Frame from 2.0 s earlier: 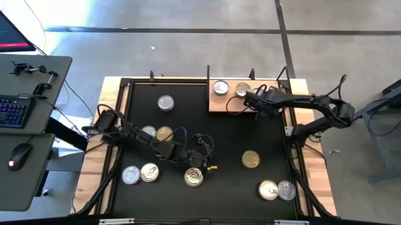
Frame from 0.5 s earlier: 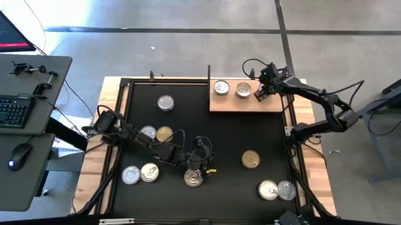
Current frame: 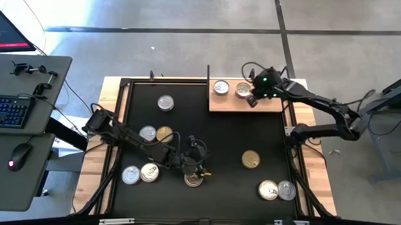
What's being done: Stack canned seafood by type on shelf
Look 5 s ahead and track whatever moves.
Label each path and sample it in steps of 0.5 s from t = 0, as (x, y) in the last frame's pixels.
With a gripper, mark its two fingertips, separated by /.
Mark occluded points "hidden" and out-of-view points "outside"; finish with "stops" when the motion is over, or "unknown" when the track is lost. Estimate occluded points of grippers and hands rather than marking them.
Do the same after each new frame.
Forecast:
green can with silver lid: (165, 103) (165, 103) (165, 103) (165, 103) (165, 103) (165, 103) hidden (184, 122) (194, 144) (199, 157) (206, 151)
left gripper: (204, 174)/(187, 179) (199, 174)/(184, 181) (177, 171)/(165, 184) (180, 152)/(170, 166) (182, 133)/(175, 147) (178, 108)/(176, 124) (172, 97)/(172, 114) (183, 109)/(180, 125) (199, 137)/(192, 152) (204, 150)/(196, 164) (211, 145)/(204, 159)
right gripper: (255, 98)/(260, 84) (247, 98)/(252, 84) (237, 103)/(239, 89) (237, 120)/(238, 111) (236, 138)/(237, 133) (236, 144)/(237, 142) (236, 144)/(237, 142) (236, 144)/(237, 142) (235, 151)/(235, 148) (230, 160)/(231, 150) (226, 166)/(226, 150)

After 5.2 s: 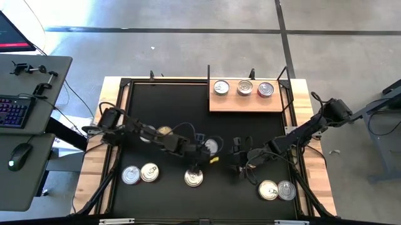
green can with silver lid: (210, 147) (217, 144) (221, 147) (221, 143) (222, 118) (222, 94) (222, 84) stops
left gripper: (215, 141)/(209, 156) (220, 137)/(217, 153) (225, 140)/(221, 156) (223, 137)/(218, 155) (208, 127)/(205, 139) (194, 116)/(191, 122) (188, 111)/(186, 114) (189, 108)/(188, 111) (190, 108)/(189, 111) (190, 111)/(190, 113) (187, 115)/(187, 118)
right gripper: (226, 167)/(225, 151) (227, 165)/(225, 149) (221, 157)/(224, 141) (219, 151)/(224, 136) (220, 127)/(223, 112) (220, 102)/(223, 87) (221, 93)/(224, 77) (221, 94)/(225, 78) (222, 106)/(227, 90) (225, 128)/(228, 114) (231, 125)/(236, 111)

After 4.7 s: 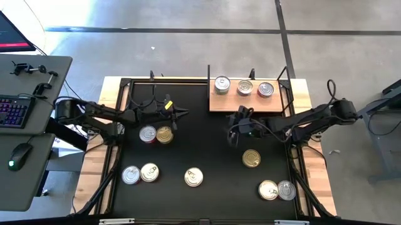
pink can with pale gold lid: (268, 190) (268, 190) (268, 190) (268, 190) (263, 189) (257, 189) (247, 182) (237, 169) (236, 169) (235, 169) (232, 169)
left gripper: (190, 110)/(189, 112) (186, 119)/(185, 121) (185, 126)/(185, 128) (187, 126)/(186, 128) (188, 129)/(188, 131) (190, 132)/(189, 135) (192, 136)/(191, 139) (198, 144)/(194, 150) (206, 150)/(199, 161) (207, 150)/(199, 164) (203, 147)/(194, 161)
right gripper: (226, 128)/(229, 115) (234, 122)/(240, 108) (238, 146)/(239, 132) (253, 179)/(249, 165) (256, 190)/(250, 175) (255, 194)/(248, 178) (249, 191)/(242, 175) (233, 177)/(229, 165) (230, 174)/(227, 167) (226, 167)/(224, 162) (217, 158)/(215, 154)

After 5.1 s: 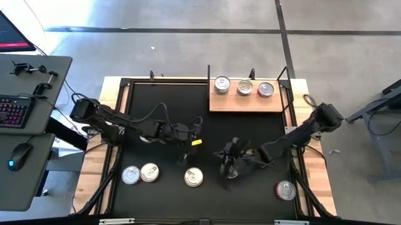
pink can with pale gold lid: (231, 169) (230, 168) (229, 163) (226, 152) (227, 152) (226, 151) (225, 150) (222, 147) (220, 144) (219, 145) (217, 146)
left gripper: (202, 147)/(194, 161) (213, 150)/(205, 165) (221, 155)/(213, 169) (224, 148)/(216, 162) (228, 143)/(222, 160) (228, 142)/(222, 159) (227, 141)/(220, 157) (224, 138)/(218, 154) (222, 136)/(216, 151) (221, 135)/(214, 150) (214, 130)/(207, 145)
right gripper: (215, 156)/(214, 153) (231, 180)/(230, 176) (229, 177)/(228, 173) (224, 171)/(223, 167) (231, 170)/(230, 167) (228, 170)/(228, 167) (227, 164)/(226, 160) (226, 161)/(226, 154) (224, 157)/(225, 146) (219, 154)/(221, 138) (217, 154)/(214, 138)

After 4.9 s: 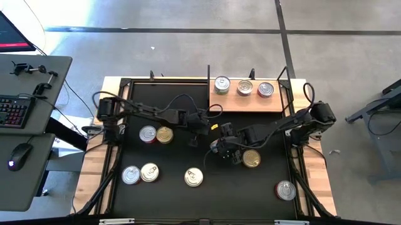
pink can with pale gold lid: (218, 146) (213, 147) (209, 149) (208, 149) (207, 150) (222, 134) (247, 109) (242, 104) stops
left gripper: (217, 129)/(209, 145) (204, 134)/(198, 147) (192, 139)/(186, 149) (198, 138)/(191, 150) (204, 137)/(196, 150) (192, 128)/(189, 135) (193, 128)/(190, 133) (193, 127)/(190, 133) (193, 131)/(190, 137) (189, 142)/(185, 148) (185, 157)/(182, 162)
right gripper: (217, 154)/(215, 138) (213, 155)/(211, 140) (209, 157)/(206, 141) (208, 157)/(205, 142) (207, 158)/(204, 142) (221, 142)/(220, 126) (240, 114)/(249, 102) (236, 109)/(247, 97) (236, 106)/(251, 96) (234, 128)/(244, 115) (264, 191)/(259, 176)

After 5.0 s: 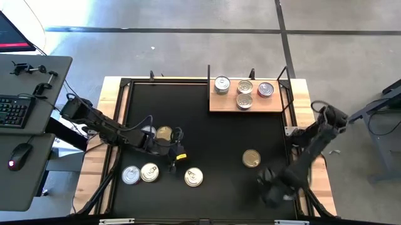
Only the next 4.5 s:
red can with silver lid: (286, 190) hidden hidden hidden hidden hidden (217, 142) (217, 140) (218, 137) (219, 135)
can with dark gold lid: (251, 158) (251, 158) (251, 158) (249, 157) hidden hidden (241, 157) stops
left gripper: (185, 157)/(182, 162) (187, 157)/(185, 161) (188, 157)/(186, 161) (190, 158)/(188, 162) (196, 158)/(193, 164) (207, 157)/(202, 166) (219, 155)/(211, 168) (220, 146)/(213, 160) (221, 137)/(215, 152) (222, 128)/(217, 144)
right gripper: (264, 191)/(259, 176) (280, 198)/(276, 182) (270, 189)/(267, 174) (247, 171)/(246, 155) (234, 156)/(238, 141) (223, 152)/(229, 137) (213, 149)/(219, 134) (217, 154)/(224, 139) (222, 158)/(228, 144) (226, 162)/(232, 149)

